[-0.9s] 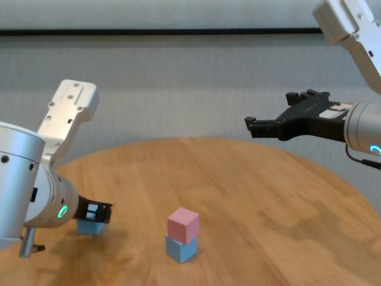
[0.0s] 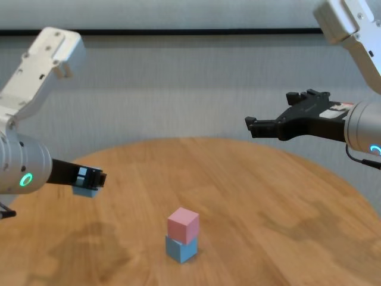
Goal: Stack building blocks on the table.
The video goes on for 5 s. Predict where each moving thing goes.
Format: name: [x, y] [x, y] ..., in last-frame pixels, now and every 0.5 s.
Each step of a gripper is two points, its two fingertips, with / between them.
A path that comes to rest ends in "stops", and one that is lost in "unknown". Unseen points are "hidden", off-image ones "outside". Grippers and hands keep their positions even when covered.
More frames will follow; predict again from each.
blue cube: [87, 182] [141, 176] [160, 181] [175, 186] [185, 196] [184, 200] [183, 201] [182, 201] [182, 203] [178, 202] [176, 202]
robot's left gripper: [85, 171]/[104, 176] [125, 164]/[143, 170] [152, 164]/[169, 171] [166, 168]/[184, 177] [175, 179]/[193, 188] [176, 183]/[194, 193] [175, 183]/[192, 193] [174, 183]/[190, 194] [173, 185]/[190, 195] [170, 186]/[186, 196] [171, 184]/[186, 195]

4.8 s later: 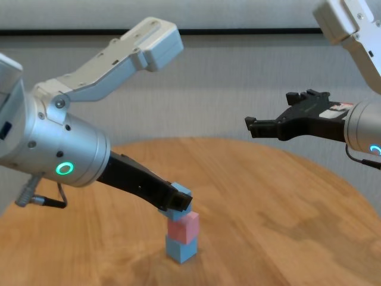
blue cube: [175, 201] [178, 203] [180, 204] [180, 207] stops
robot's left gripper: [170, 185]/[185, 195] [173, 185]/[188, 195] [174, 187]/[189, 198] [173, 189]/[188, 200] [174, 190]/[189, 201] [175, 191]/[190, 202] [173, 189]/[194, 205] [174, 183]/[206, 207] [178, 159]/[217, 181] [157, 123]/[201, 137] [101, 107]/[150, 118]

